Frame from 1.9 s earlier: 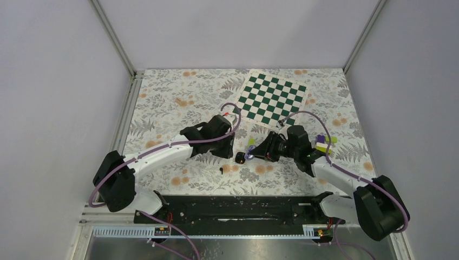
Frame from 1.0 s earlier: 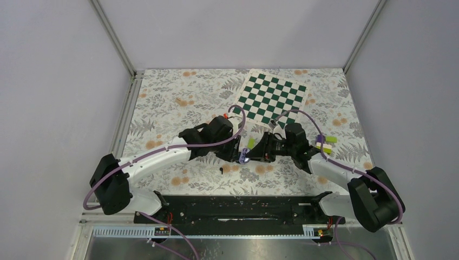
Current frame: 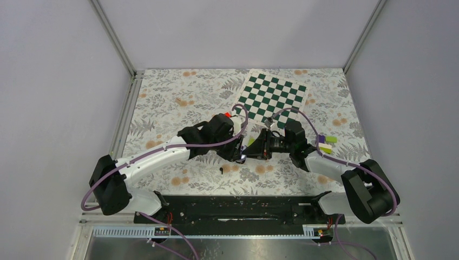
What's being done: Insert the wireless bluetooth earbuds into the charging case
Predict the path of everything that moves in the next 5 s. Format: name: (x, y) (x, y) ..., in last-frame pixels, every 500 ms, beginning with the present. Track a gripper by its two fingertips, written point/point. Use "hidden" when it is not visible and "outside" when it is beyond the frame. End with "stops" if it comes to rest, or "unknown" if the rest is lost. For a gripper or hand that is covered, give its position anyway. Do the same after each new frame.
lavender charging case: (243, 154) (243, 154) (243, 154) (243, 154) (241, 153) (240, 152) (239, 152) (242, 154) (250, 158) (254, 161) (255, 162)
robot's left gripper: (236, 155)/(241, 158) (235, 156)/(240, 159) (234, 155)/(241, 160) (234, 155)/(240, 159) (231, 154)/(238, 158) (231, 149)/(237, 153) (229, 143)/(236, 146) (211, 147)/(220, 146) (213, 164)/(220, 160) stops
robot's right gripper: (242, 153)/(244, 155) (242, 153)/(243, 155) (242, 153)/(243, 155) (241, 153)/(242, 155) (239, 152)/(239, 155) (238, 149)/(238, 153) (238, 148)/(239, 151) (243, 152)/(244, 155) (252, 157)/(255, 159) (254, 161)/(257, 163) (255, 161)/(258, 163)

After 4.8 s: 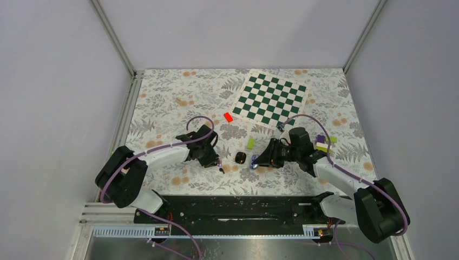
lavender charging case: (255, 162) (255, 162) (251, 159) (246, 157) (245, 158) (245, 156) (247, 154) stops
lavender earbud: (219, 164) hidden hidden (235, 156) (239, 158) (240, 155) (243, 154) stops
robot's left gripper: (216, 164)/(218, 162) (217, 155)/(219, 155) (227, 140)/(229, 141) (234, 153)/(235, 155) (237, 156)/(238, 157) (239, 153)/(241, 153) (241, 152)/(242, 152) (243, 156)/(244, 155) (244, 154)/(245, 153) stops
robot's right gripper: (255, 162)/(258, 163) (255, 162)/(258, 163) (252, 157)/(254, 158) (248, 157)/(250, 158) (247, 157)/(249, 159) (248, 154)/(249, 155) (249, 155)/(251, 157) (249, 151)/(251, 153) stops

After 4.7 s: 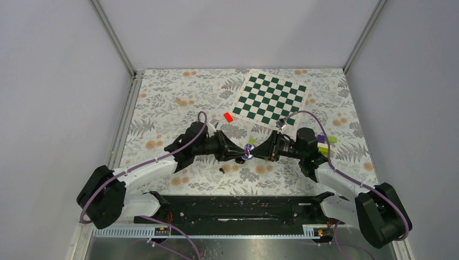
robot's left gripper: (244, 153)/(245, 152) (243, 154)/(244, 152) (244, 152)/(244, 151) (243, 152)/(244, 151) (243, 153)/(244, 152) (243, 155)/(243, 153) (243, 155)/(244, 154) (243, 155)/(245, 152) (240, 153)/(243, 149) (230, 149)/(234, 147) (239, 157)/(244, 157)

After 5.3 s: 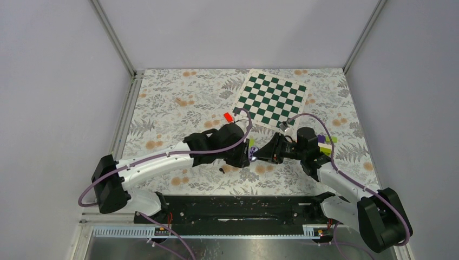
lavender charging case: (253, 154) (253, 154) (253, 154) (253, 154) (254, 155) (253, 154) (252, 152) (252, 150) (256, 152) (293, 136) (296, 144)
robot's left gripper: (246, 162)/(249, 163) (248, 156)/(250, 156) (247, 155)/(249, 155) (240, 154)/(251, 156) (229, 142)/(238, 143) (242, 154)/(248, 154) (251, 158)/(256, 156) (250, 155)/(255, 153) (236, 149)/(242, 147) (214, 141)/(222, 140) (210, 146)/(219, 144)
robot's right gripper: (253, 154)/(255, 156) (254, 155)/(255, 157) (254, 155)/(255, 157) (254, 154)/(255, 157) (255, 158)/(257, 159) (255, 152)/(255, 152) (253, 148)/(253, 148) (253, 152)/(253, 153) (256, 155)/(257, 155) (292, 137)/(294, 140) (296, 142)/(298, 146)

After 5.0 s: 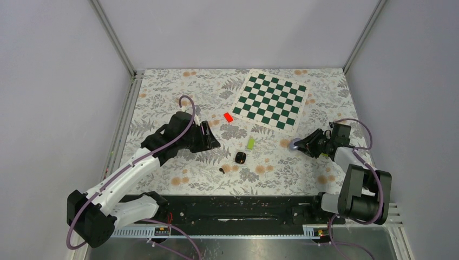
black charging case: (240, 157) (240, 157) (240, 157) (240, 157) (240, 157) (237, 159) (232, 159) (228, 157) (225, 156) stops
robot's left gripper: (210, 146)/(219, 144) (209, 148)/(219, 145) (188, 147)/(204, 140) (183, 155)/(199, 146) (185, 158)/(201, 149) (190, 163)/(205, 156) (204, 165)/(215, 161) (215, 159)/(223, 157) (217, 160)/(224, 158) (222, 157)/(225, 157) (223, 157)/(226, 156)
robot's right gripper: (295, 143)/(298, 147) (300, 139)/(309, 150) (263, 156)/(275, 158) (234, 154)/(252, 156) (236, 155)/(248, 156) (235, 155)/(245, 157) (229, 156)/(238, 159) (224, 152)/(233, 156) (221, 150)/(229, 155) (220, 150)/(227, 155) (231, 147)/(242, 152)

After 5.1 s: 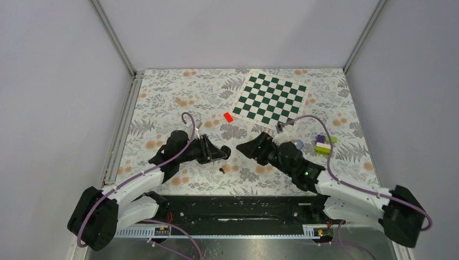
black charging case: (225, 152) (232, 142) (232, 141) (231, 141) (230, 142) (230, 143) (230, 143) (230, 143) (230, 142) (231, 141) (234, 150)
robot's left gripper: (224, 156)/(226, 155) (231, 146)/(231, 145) (231, 145)/(231, 144) (231, 146)/(231, 145) (229, 147)/(230, 146) (228, 148)/(231, 147) (231, 145)/(231, 144) (231, 144)/(231, 143) (231, 144)/(232, 143) (230, 144)/(232, 142) (213, 137)/(222, 142)
robot's right gripper: (237, 146)/(247, 151) (237, 149)/(243, 149) (231, 147)/(233, 147) (232, 145)/(233, 145) (232, 145)/(232, 145) (232, 146)/(232, 146) (232, 147)/(232, 147) (235, 144)/(236, 145) (234, 143)/(234, 144) (232, 140)/(232, 140) (239, 147)/(239, 150)

